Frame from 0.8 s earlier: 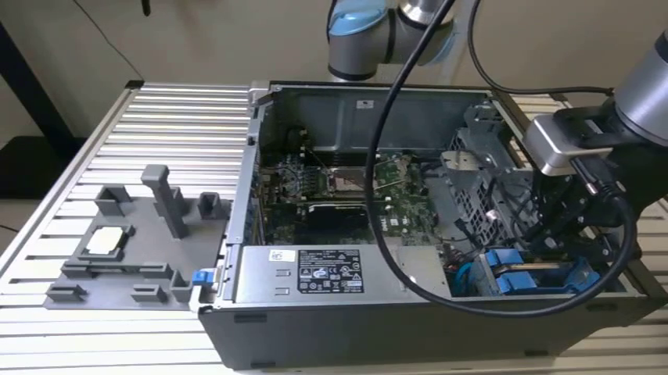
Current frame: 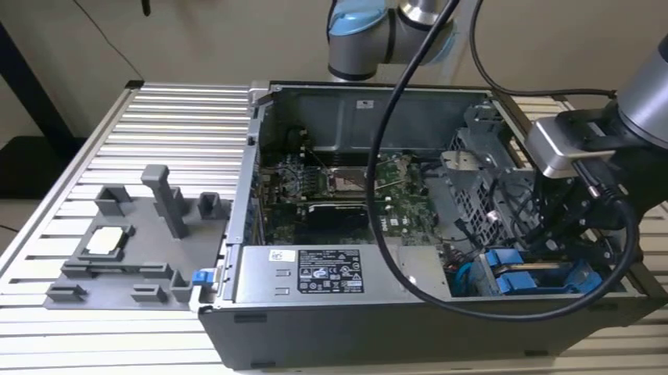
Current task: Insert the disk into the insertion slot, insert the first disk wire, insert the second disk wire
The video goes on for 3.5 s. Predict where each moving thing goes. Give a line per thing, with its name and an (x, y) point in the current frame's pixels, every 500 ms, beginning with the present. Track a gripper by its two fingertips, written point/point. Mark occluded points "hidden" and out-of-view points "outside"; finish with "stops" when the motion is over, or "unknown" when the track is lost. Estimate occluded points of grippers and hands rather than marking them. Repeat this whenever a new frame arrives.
gripper: (535, 241)/(537, 246) (534, 243)/(537, 248) (534, 246)/(536, 251) (533, 245)/(536, 251) (536, 238)/(542, 249) (544, 228)/(551, 239) (551, 220)/(558, 231) (553, 218)/(560, 230)

